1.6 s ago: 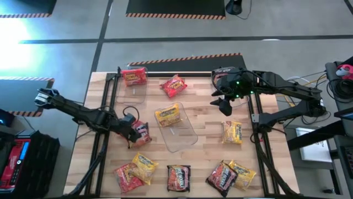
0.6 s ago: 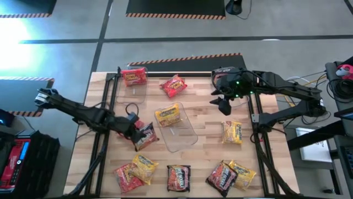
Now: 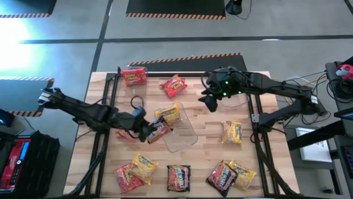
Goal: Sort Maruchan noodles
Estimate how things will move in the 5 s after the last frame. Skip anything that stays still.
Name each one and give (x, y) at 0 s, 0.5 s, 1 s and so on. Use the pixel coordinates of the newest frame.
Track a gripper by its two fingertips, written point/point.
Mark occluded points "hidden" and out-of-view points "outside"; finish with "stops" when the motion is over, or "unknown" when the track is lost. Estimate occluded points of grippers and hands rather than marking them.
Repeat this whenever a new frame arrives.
black noodle packet: (158, 130) (166, 124) (173, 122) (181, 125) (188, 123) (188, 123) (187, 125) (187, 127) (188, 127) (190, 124) (190, 124)
robot's left gripper: (156, 127)/(157, 129) (164, 125)/(165, 128) (171, 121)/(171, 123) (181, 123)/(181, 125) (186, 120)/(187, 122) (186, 121)/(187, 122) (185, 123)/(186, 125) (186, 125)/(186, 126) (187, 123)/(187, 125) (188, 120)/(188, 121) (188, 119)/(189, 121)
robot's right gripper: (199, 100)/(201, 94) (193, 100)/(197, 96) (187, 101)/(191, 98) (189, 103)/(193, 100) (201, 108)/(205, 105) (195, 104)/(197, 99) (195, 116)/(194, 110) (194, 117)/(193, 111) (192, 121)/(191, 115) (191, 126)/(190, 120) (191, 125)/(191, 122)

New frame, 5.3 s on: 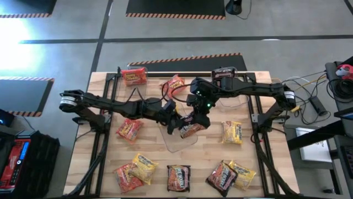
black noodle packet: (191, 124) (198, 124) (207, 106) (216, 88) (224, 78) (220, 77) (221, 78) (222, 79) (223, 78) (225, 79) (225, 83)
robot's left gripper: (188, 119)/(189, 122) (188, 116)/(190, 121) (189, 108)/(190, 113) (188, 111)/(189, 116) (188, 107)/(188, 112) (187, 96)/(188, 100) (186, 92)/(187, 96) stops
robot's right gripper: (191, 125)/(191, 122) (196, 124)/(196, 122) (208, 113)/(209, 111) (218, 86)/(219, 83) (224, 75)/(226, 73) (221, 76)/(222, 74) (221, 77)/(222, 75) (221, 81)/(222, 79) (222, 76)/(224, 74) (226, 78)/(229, 75) (228, 71)/(231, 68)

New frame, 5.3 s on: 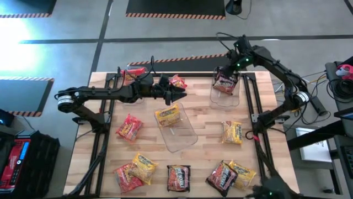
black noodle packet: (179, 178) (179, 178) (179, 178) (179, 178) (179, 178) (179, 178) (179, 178) (179, 178) (179, 178) (185, 178) (190, 176)
robot's left gripper: (185, 90)/(187, 94) (183, 96)/(185, 100) (184, 112)/(185, 117) (183, 127)/(183, 132) (177, 148)/(179, 153) (170, 167)/(175, 170) (168, 179)/(173, 181) (169, 182)/(175, 182) (168, 177)/(175, 178) (177, 184)/(184, 186) (181, 177)/(187, 178)
robot's right gripper: (221, 73)/(224, 71) (208, 89)/(210, 87) (203, 114)/(205, 112) (203, 137)/(206, 134) (204, 160)/(205, 156) (201, 170)/(202, 167) (199, 167)/(200, 166) (198, 171)/(199, 169) (195, 180)/(197, 178) (196, 183)/(197, 180) (200, 183)/(201, 180)

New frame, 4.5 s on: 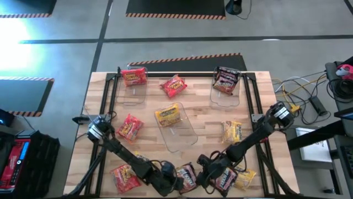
robot's left gripper: (177, 184)/(184, 186) (181, 177)/(187, 178) (181, 177)/(187, 178) (181, 178)/(184, 179) (178, 178)/(181, 179) (177, 176)/(180, 177) (180, 174)/(182, 175) stops
robot's right gripper: (196, 183)/(197, 180) (200, 183)/(201, 180) (201, 182)/(202, 179) (201, 181)/(203, 178) (200, 179)/(203, 177) (200, 179)/(203, 177) (201, 180)/(203, 178) (202, 181)/(204, 179) (202, 179)/(204, 177) (201, 179)/(204, 177) (199, 180)/(201, 178)

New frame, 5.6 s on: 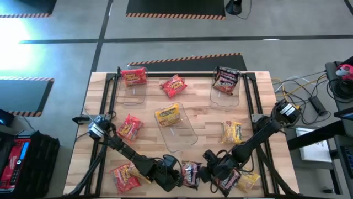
black noodle packet: (190, 175) (190, 174) (190, 174) (190, 175) (194, 174) (200, 167) (209, 154) (213, 130) (221, 109) (224, 100) (227, 90)
robot's left gripper: (178, 173)/(181, 174) (179, 172)/(181, 173) (179, 172)/(181, 173) (179, 172)/(181, 174) (179, 175)/(182, 177) (178, 174)/(182, 177) (180, 170)/(184, 173) (179, 163)/(184, 166) (163, 151)/(168, 155) (164, 129)/(170, 133) (157, 102)/(163, 106)
robot's right gripper: (196, 175)/(199, 173) (193, 175)/(197, 173) (192, 173)/(195, 171) (193, 174)/(195, 173) (196, 175)/(197, 174) (206, 167)/(207, 165) (217, 153)/(218, 152) (216, 131)/(218, 129) (228, 108)/(229, 106) (232, 92)/(233, 90) (230, 88)/(230, 86)

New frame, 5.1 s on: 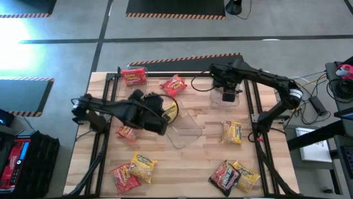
yellow noodle packet: (169, 114) (169, 114) (169, 114) (169, 114) (169, 114) (169, 114) (169, 114) (169, 114) (170, 116) (173, 124) (175, 125)
yellow noodle packet: (142, 167) (142, 167) (142, 167) (142, 167) (142, 167) (142, 167) (142, 167) (142, 167) (142, 167) (145, 168) (155, 173)
robot's left gripper: (156, 98)/(161, 103) (149, 89)/(154, 94) (150, 88)/(156, 92) (148, 81)/(154, 85) (159, 107)/(163, 112) (144, 123)/(148, 126) (140, 139)/(145, 142) (136, 156)/(141, 159) (129, 159)/(133, 163) (133, 161)/(137, 165) (148, 160)/(152, 163)
robot's right gripper: (228, 89)/(228, 86) (225, 90)/(225, 88) (227, 87)/(227, 84) (224, 80)/(225, 76) (203, 92)/(204, 89) (193, 111)/(194, 108) (179, 124)/(180, 120) (169, 151)/(170, 147) (162, 162)/(163, 160) (164, 165)/(165, 162) (168, 172)/(168, 169)

